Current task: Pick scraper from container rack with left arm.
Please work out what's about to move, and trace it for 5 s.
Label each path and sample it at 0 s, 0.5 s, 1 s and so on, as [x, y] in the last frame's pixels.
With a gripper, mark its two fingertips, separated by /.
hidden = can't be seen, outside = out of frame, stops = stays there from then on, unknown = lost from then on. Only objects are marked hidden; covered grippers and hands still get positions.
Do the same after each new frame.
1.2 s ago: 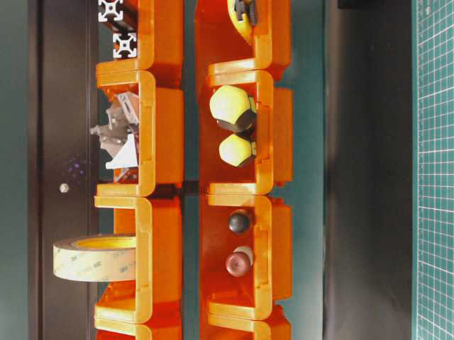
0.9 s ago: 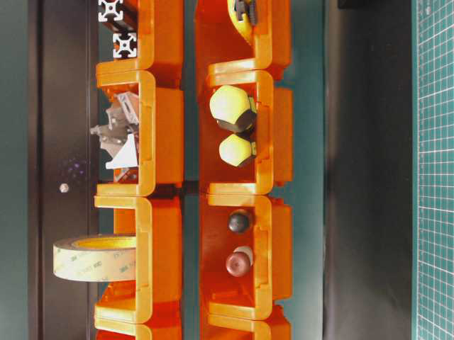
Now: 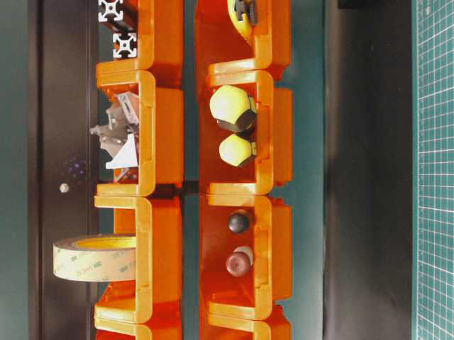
scraper with wooden handle: hidden hidden hidden hidden hidden hidden hidden hidden hidden [246, 215] [307, 170]
black robot gripper: outside outside outside outside outside outside outside outside outside [200, 234]/[224, 261] [266, 182]/[289, 197]

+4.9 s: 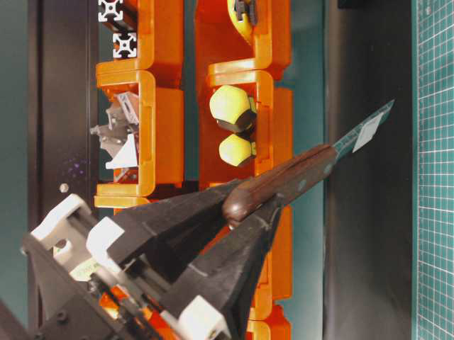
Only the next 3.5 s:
scraper with wooden handle: [299, 170] [332, 169] [375, 169] [382, 192] [404, 215] [446, 155] [444, 159] [444, 159]
black robot gripper: [257, 182]/[281, 198] [292, 179]/[314, 196] [266, 160]/[351, 197] [293, 246]/[370, 245] [305, 331]/[369, 273] outside outside outside

